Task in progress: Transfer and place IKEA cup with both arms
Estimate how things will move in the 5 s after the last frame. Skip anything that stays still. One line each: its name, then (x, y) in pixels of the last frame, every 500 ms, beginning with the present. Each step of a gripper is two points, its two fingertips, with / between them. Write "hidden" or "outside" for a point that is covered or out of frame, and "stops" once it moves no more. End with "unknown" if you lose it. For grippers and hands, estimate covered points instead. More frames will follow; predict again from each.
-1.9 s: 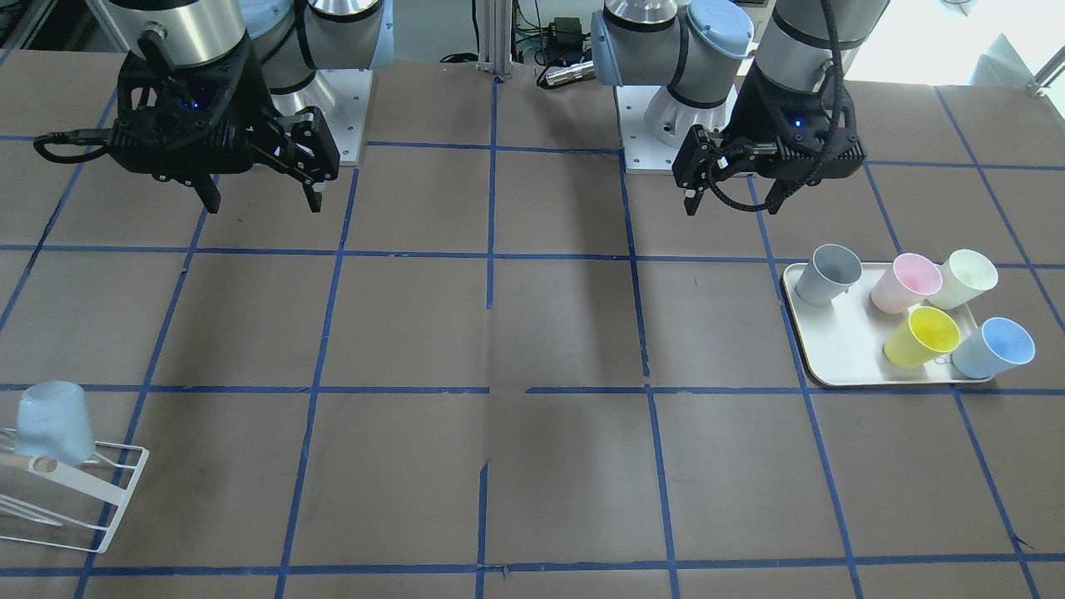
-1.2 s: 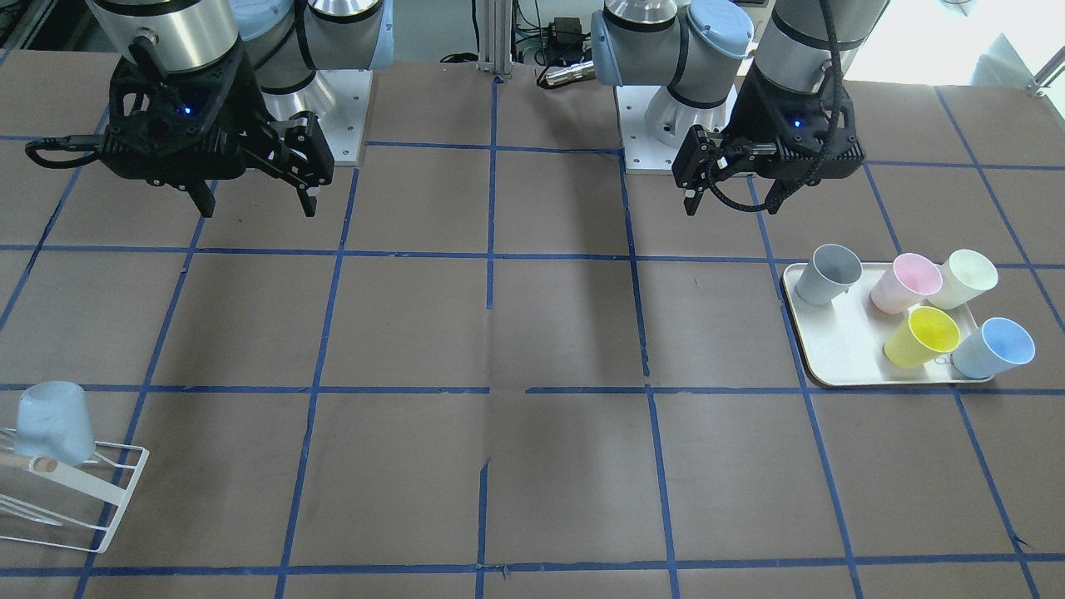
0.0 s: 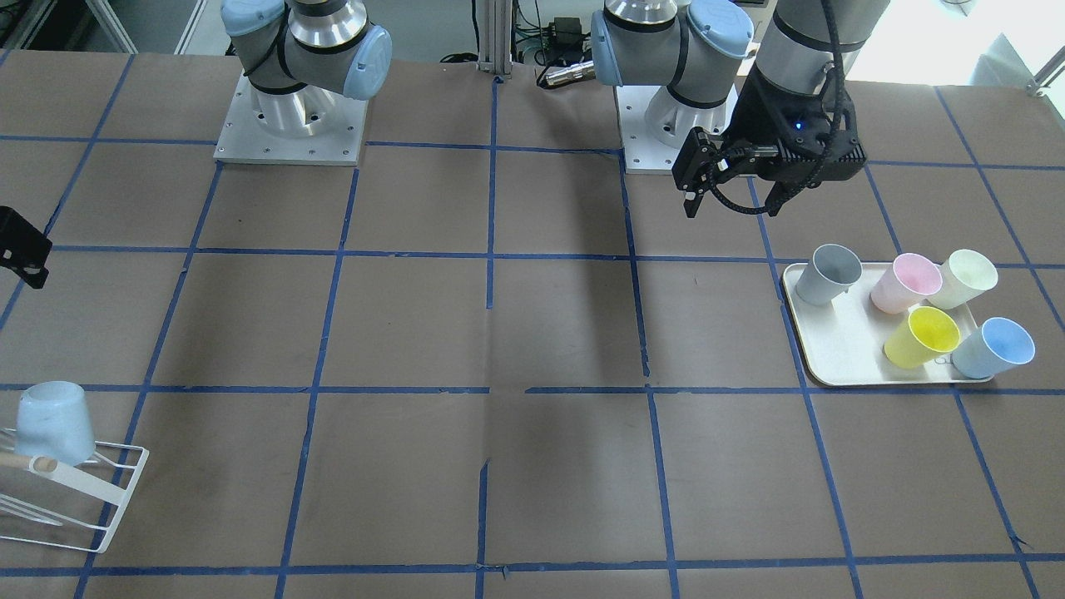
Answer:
light blue cup: (55, 423) (55, 423) (55, 423) (55, 423) (55, 423) (53, 424) (46, 409) (36, 329) (48, 267) (117, 246) (186, 224)
robot's left gripper: (765, 212)/(692, 213) (767, 211)/(693, 212) (766, 211)/(692, 213) (766, 211)/(692, 212) (770, 209)/(695, 210) (768, 205)/(693, 207) (768, 209)/(694, 211) (729, 206)/(658, 199) (636, 183)/(577, 151) (601, 169)/(568, 128) (563, 171)/(560, 129)
robot's right gripper: (39, 299)/outside (72, 350)/outside (95, 381)/(10, 378) (101, 392)/(19, 389) (101, 395)/(19, 392) (90, 400)/(31, 398) (77, 399)/(19, 397) (37, 323)/outside (92, 230)/(25, 229) (188, 206)/(138, 214) (221, 185)/(195, 189)

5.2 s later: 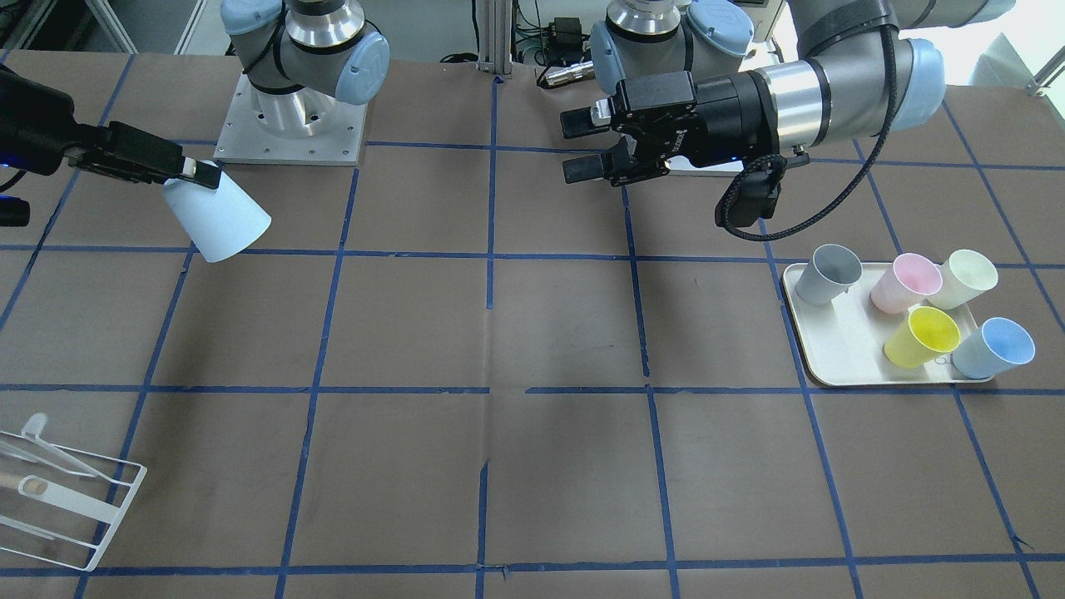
light blue cup: (218, 215) (233, 190) (251, 171) (274, 161) (324, 153) (389, 153) (409, 157) (421, 153) (433, 149) (497, 195) (560, 241)
robot's left gripper: (555, 174)/(559, 129) (539, 182)/(542, 125) (515, 184)/(522, 120) (487, 176)/(497, 110) (471, 174)/(483, 106) (442, 172)/(460, 105) (427, 165)/(451, 98) (412, 130)/(418, 109) (430, 125)/(431, 123) (497, 187)/(496, 186) (556, 244)/(555, 243)
robot's right gripper: (230, 173)/(219, 172) (216, 173)/(226, 153) (211, 158)/(232, 127) (236, 147)/(258, 112) (301, 138)/(317, 103) (362, 139)/(375, 105) (378, 148)/(390, 114) (381, 151)/(397, 110) (354, 153)/(377, 119) (356, 136)/(345, 133) (321, 162)/(268, 164)

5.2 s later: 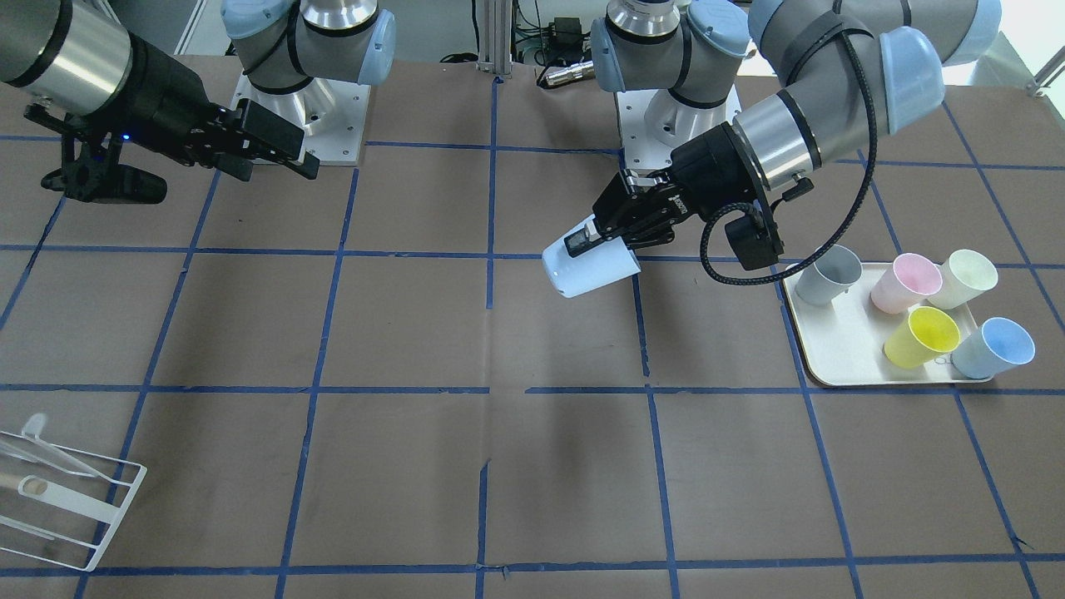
light blue cup: (589, 263) (707, 270) (825, 276) (858, 298) (869, 323) (868, 336) (864, 336) stops
robot's left gripper: (594, 263)/(592, 263) (696, 273)/(695, 273) (809, 270)/(807, 270) (843, 291)/(841, 291) (849, 325)/(847, 325) (854, 331)/(852, 331) (847, 333)/(845, 333) (865, 329)/(831, 328) (900, 306)/(837, 305) (852, 245)/(774, 240) (775, 220)/(696, 211)
robot's right gripper: (312, 183)/(244, 184) (293, 233)/(210, 229) (277, 268)/(188, 261) (310, 257)/(220, 255) (317, 252)/(227, 251) stops

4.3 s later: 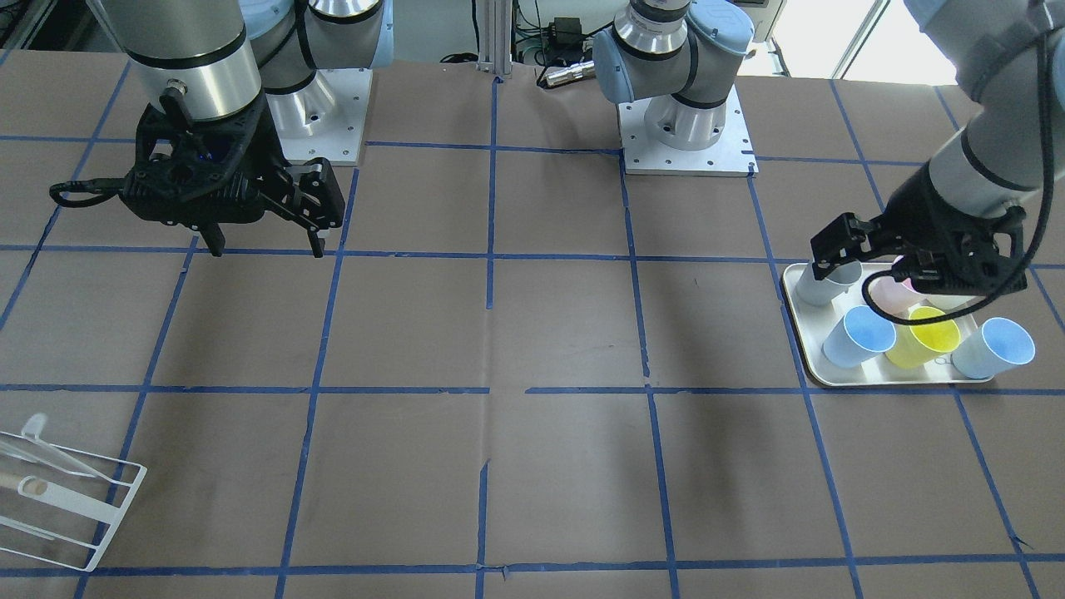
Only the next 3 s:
robot's left gripper: (892, 276)/(820, 274) (804, 229)/(726, 221) (754, 211)/(676, 201) (752, 200)/(674, 191) stops

